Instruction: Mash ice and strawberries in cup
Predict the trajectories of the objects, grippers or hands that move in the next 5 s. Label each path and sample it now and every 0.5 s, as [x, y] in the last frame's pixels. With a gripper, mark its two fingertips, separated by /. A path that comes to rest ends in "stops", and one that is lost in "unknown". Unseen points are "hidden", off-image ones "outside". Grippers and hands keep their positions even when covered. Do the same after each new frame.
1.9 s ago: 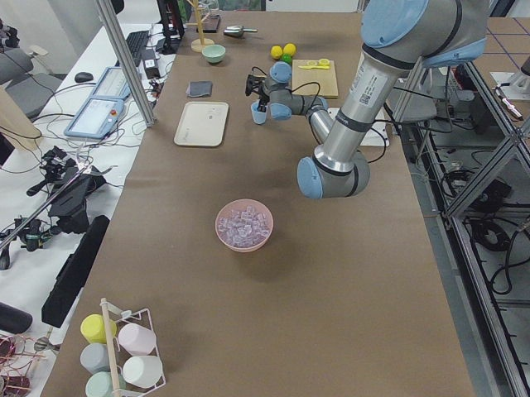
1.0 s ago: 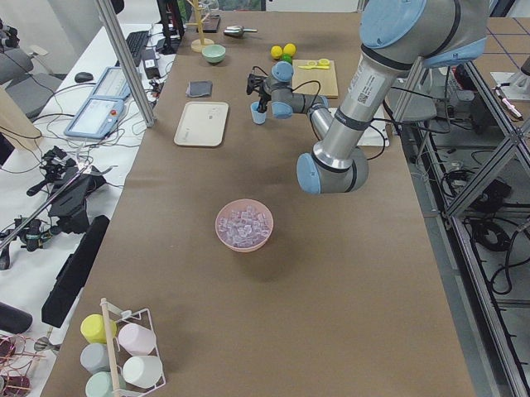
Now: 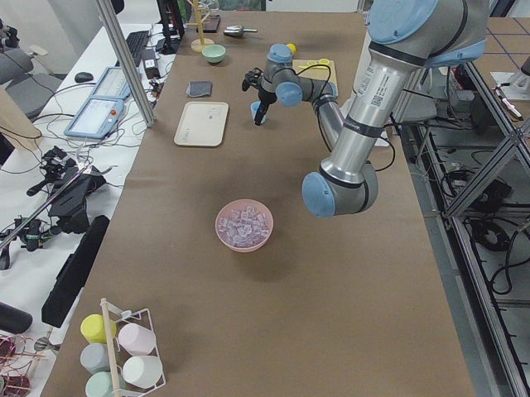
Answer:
robot's left gripper: [257, 125]/[265, 111] [239, 157]/[252, 143] [231, 216]/[246, 197] [233, 240]/[247, 218] [233, 242]/[247, 219] [233, 245]/[247, 222] stops
robot's right gripper: outside outside [261, 8]/[263, 4] [254, 34]/[257, 29] [257, 62]/[259, 55] [266, 77]/[266, 68] [276, 86]/[276, 77] [282, 91]/[282, 81] [283, 92]/[283, 83] [283, 94]/[283, 85] [284, 92]/[284, 89]

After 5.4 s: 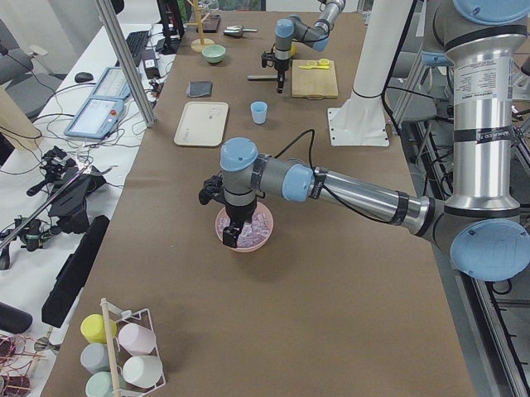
small red strawberry: [280, 90] [263, 85] [259, 92] [257, 101] hidden hidden hidden hidden hidden hidden hidden
robot's left gripper: [234, 246]/[248, 224] [234, 246]/[248, 224] [234, 246]/[249, 224] [235, 246]/[249, 224] [234, 247]/[248, 225] [233, 248]/[248, 226] [233, 249]/[248, 227] [233, 250]/[248, 228] [239, 255]/[252, 232] [249, 264]/[258, 238] [250, 266]/[258, 239]
robot's right gripper: [279, 92]/[279, 88] [262, 87]/[263, 84] [247, 91]/[249, 89] [255, 103]/[257, 99] [258, 105]/[261, 100] [261, 101]/[266, 92] [256, 84]/[262, 73] [251, 59]/[253, 48] [254, 51]/[254, 40] [259, 52]/[260, 42] [261, 63]/[262, 53]

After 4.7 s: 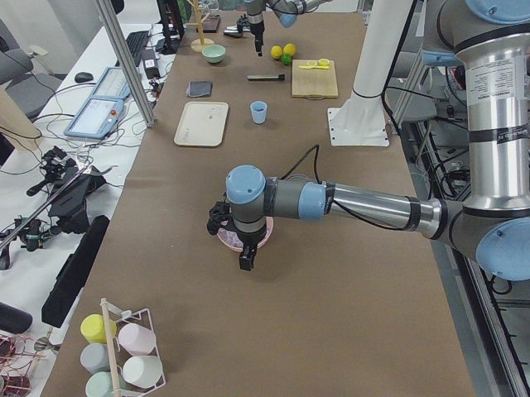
metal muddler with black tip: [266, 78] [266, 78] [266, 78] [266, 78] [266, 78] [266, 78] [266, 78] [266, 78] [262, 70] [258, 60] [254, 50]
robot's right gripper: [260, 55]/[261, 44] [259, 69]/[260, 58] [253, 76]/[254, 66] [254, 78]/[255, 68] [256, 79]/[256, 70] [257, 80]/[257, 72] [258, 80]/[258, 73] [259, 79]/[259, 74] [259, 79]/[259, 76] [252, 67]/[252, 65] [247, 49]/[246, 47]

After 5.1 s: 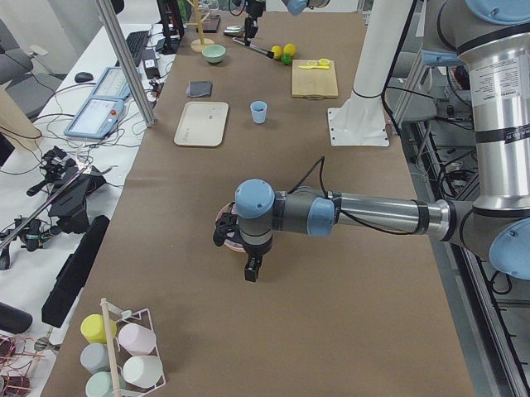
metal muddler with black tip: [253, 48] [254, 59] [256, 69] [257, 80] [254, 87] [254, 93] [253, 84] [252, 76] [251, 75] stops
robot's left gripper: [254, 276]/[263, 248] [255, 280]/[263, 252] [256, 281]/[264, 253] [257, 283]/[265, 255] stops
robot's right gripper: [246, 46]/[245, 44] [248, 49]/[246, 48] [254, 64]/[250, 62] [254, 74]/[250, 71] [251, 81]/[247, 79] [251, 86]/[248, 84] [251, 75]/[248, 73] [250, 71]/[246, 69] [248, 84]/[245, 81] [247, 74]/[243, 72] [247, 70]/[243, 68]

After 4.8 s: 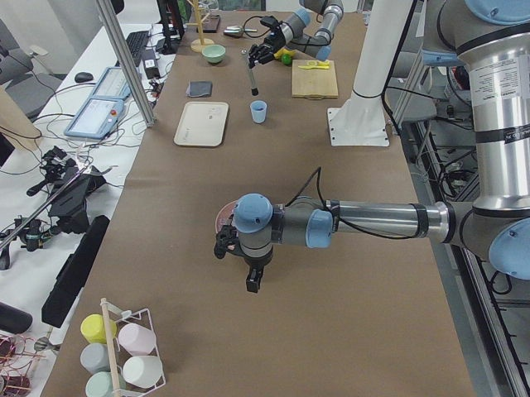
metal muddler with black tip: [249, 73] [248, 73] [247, 73] [246, 74] [251, 64] [257, 54] [262, 61] [266, 68] [270, 73] [266, 73] [262, 74]
robot's right gripper: [247, 67]/[243, 64] [247, 83]/[243, 81] [246, 83]/[243, 81] [242, 67]/[239, 65] [242, 56]/[241, 54] [248, 50]/[249, 48] [254, 57]/[255, 55] [259, 68]/[259, 65] [262, 74]/[262, 71] [260, 75]/[260, 72] [255, 74]/[255, 71]

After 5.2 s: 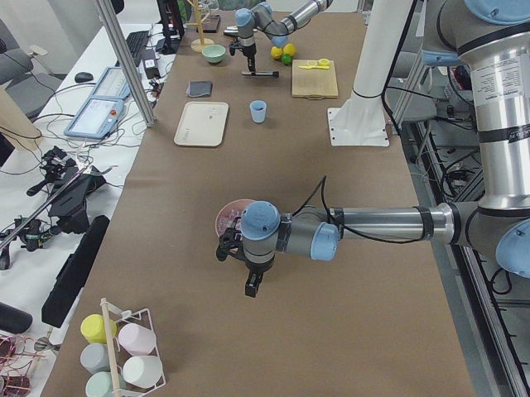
robot's right gripper: [253, 74]/[253, 71] [252, 74]/[252, 68] [246, 67]/[247, 58] [239, 43]/[240, 34] [251, 13]/[249, 4] [270, 2]/outside [274, 4]/outside stops

